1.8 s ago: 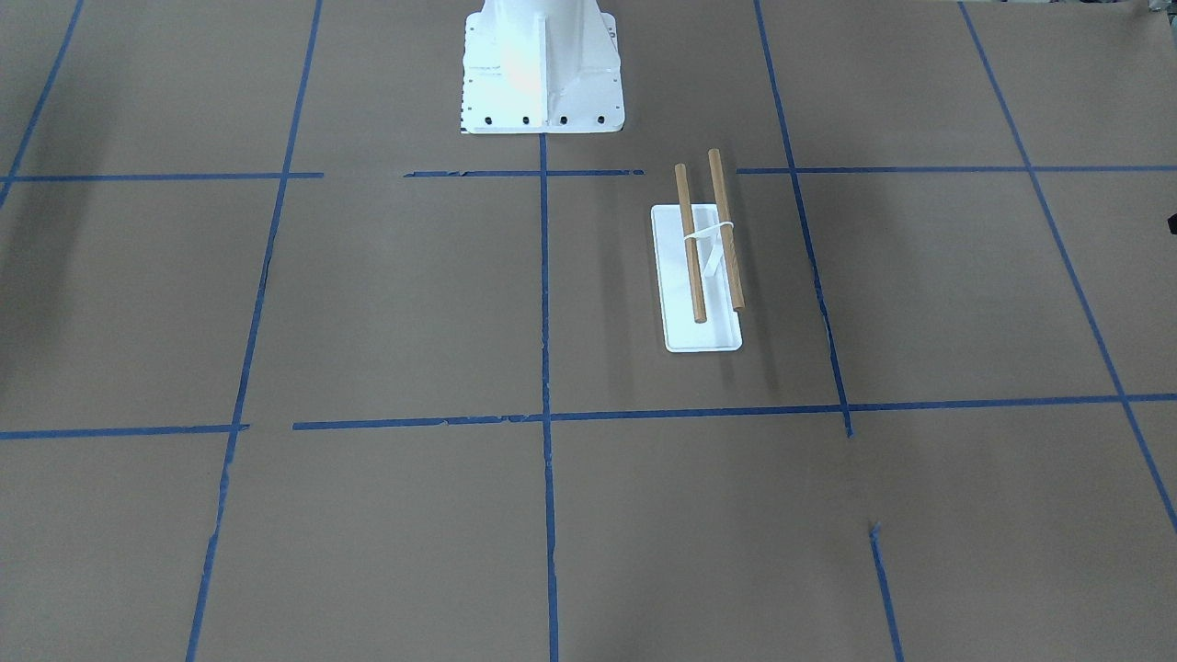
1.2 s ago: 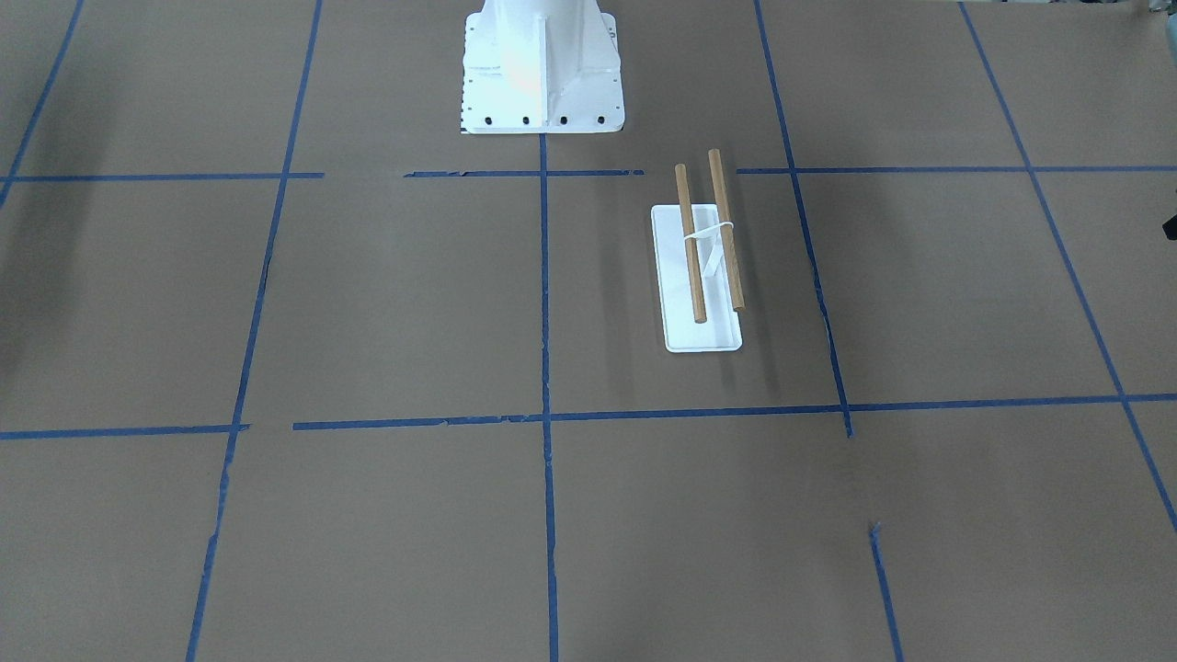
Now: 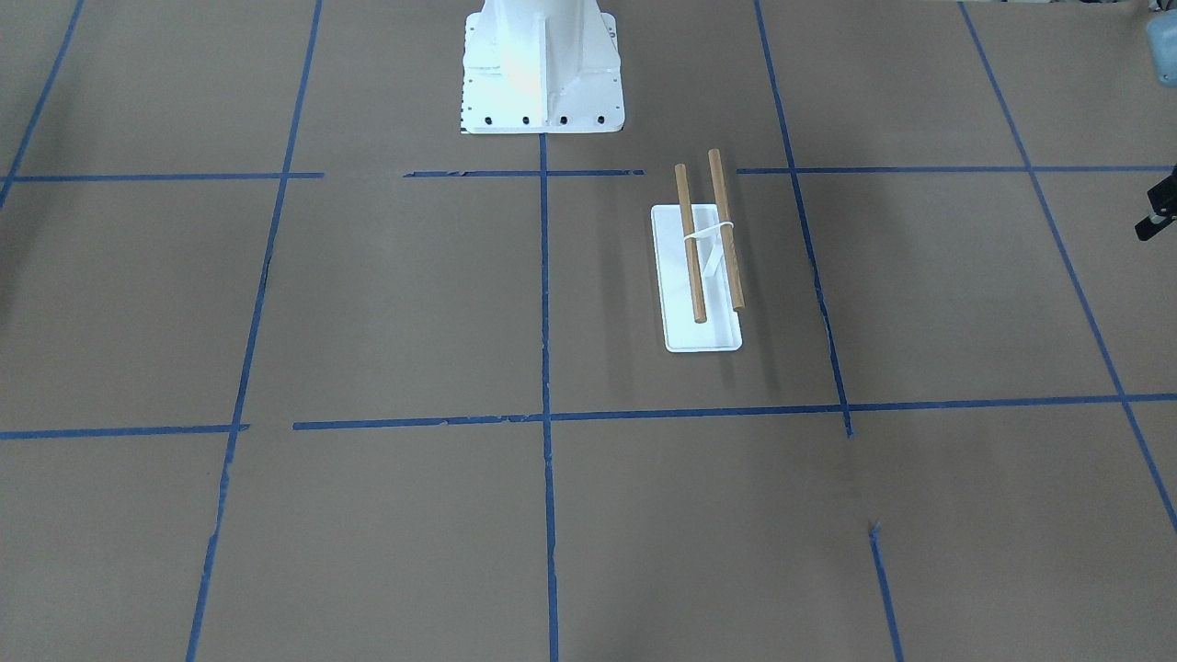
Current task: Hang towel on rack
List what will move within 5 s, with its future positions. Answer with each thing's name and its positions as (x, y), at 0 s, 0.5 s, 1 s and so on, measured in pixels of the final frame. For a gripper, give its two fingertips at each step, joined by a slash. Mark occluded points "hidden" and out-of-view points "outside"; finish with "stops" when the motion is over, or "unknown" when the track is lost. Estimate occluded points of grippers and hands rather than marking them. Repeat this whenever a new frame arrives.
purple towel: hidden hidden hidden hidden hidden hidden (139, 237) (328, 195) (512, 154) (528, 146) (543, 137)
robot's left gripper: outside/(1140, 237) outside/(1140, 237) outside/(1140, 237) outside/(1138, 235) (1172, 244)/(1109, 219) (1087, 249)/(1031, 225) (931, 245)/(884, 227) (731, 235)/(684, 239) (629, 225)/(577, 243) (592, 219)/(540, 244) (575, 207)/(523, 232)
robot's right gripper: outside outside outside outside outside outside (170, 111)/(170, 111) (416, 61)/(415, 62) (522, 33)/(522, 34) (544, 13)/(543, 13) (557, 4)/(556, 4)

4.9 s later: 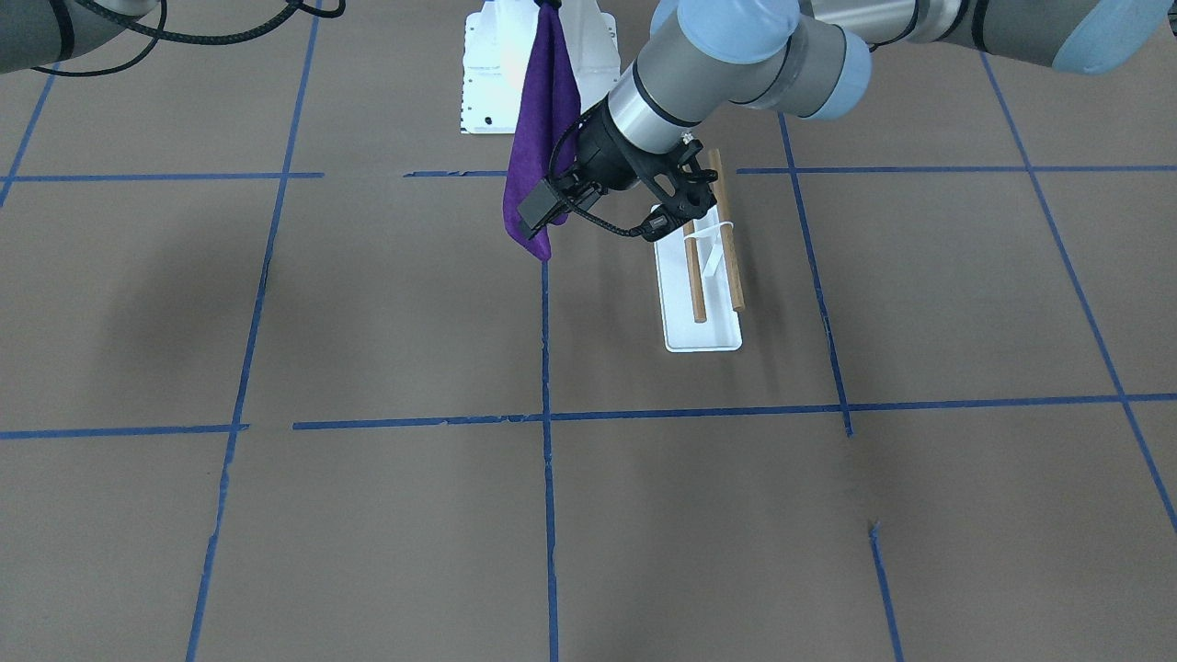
purple towel: (542, 138) (545, 133) (547, 130) (547, 128) (548, 127) (549, 124) (551, 121) (569, 163) (613, 243) (659, 252) (680, 252)
robot's left gripper: (576, 208)/(524, 233) (565, 200)/(515, 223) (554, 197)/(513, 216) (573, 194)/(531, 215) (580, 192)/(537, 214) (571, 195)/(539, 211) (555, 200)/(553, 201) (587, 217)/(585, 218) (621, 236)/(619, 237) (683, 243)/(682, 244) (706, 245)/(705, 245)
robot's right gripper: (556, 5)/(555, 6) outside outside outside outside outside outside outside/(491, 29) outside/(416, 52) (430, 27)/(359, 78) (410, 46)/(338, 93)

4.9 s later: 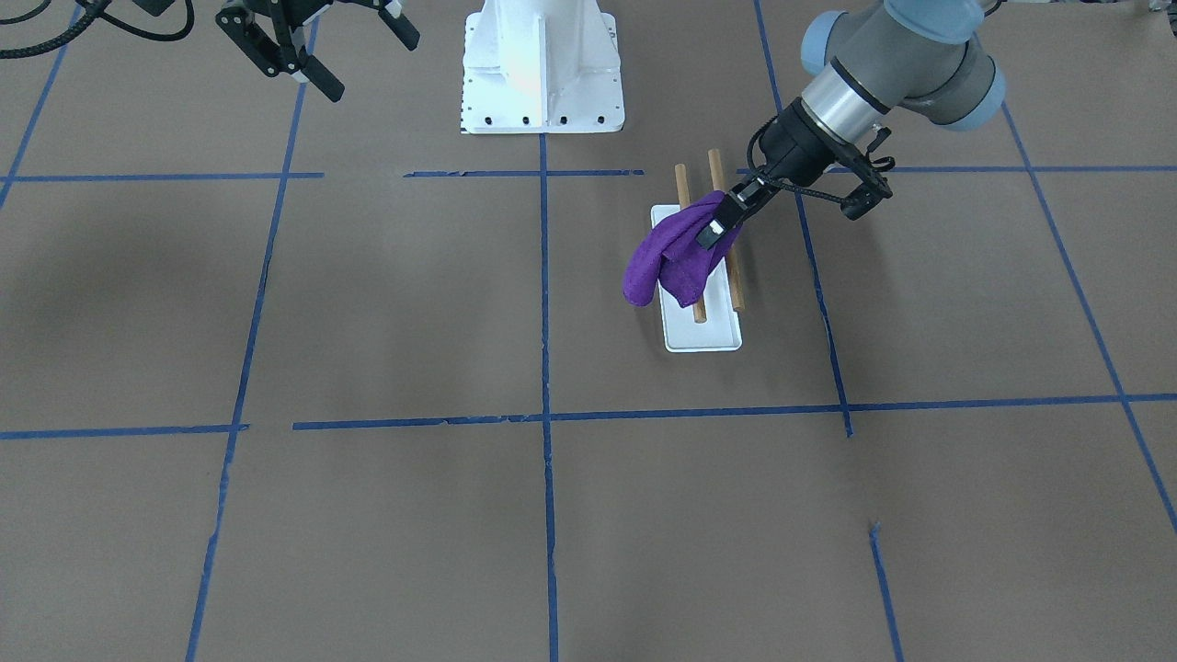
purple towel: (679, 252) (693, 252) (703, 253) (710, 254) (716, 256) stops
robot's left gripper: (701, 245)/(700, 246) (735, 243)/(734, 244) (752, 245)/(751, 246) (776, 250)/(775, 251) (769, 249)/(762, 255) (782, 247)/(765, 260) (859, 269)/(824, 278) (989, 280)/(935, 275) (1167, 278)/(1089, 264) outside/(1163, 220) outside/(1158, 203)
robot's right gripper: (411, 44)/(340, 91) (401, 54)/(330, 98) (394, 57)/(322, 100) (393, 57)/(321, 101) (392, 56)/(320, 100) (383, 62)/(311, 103) (292, 126)/(220, 152) (118, 218)/(32, 232) outside outside outside

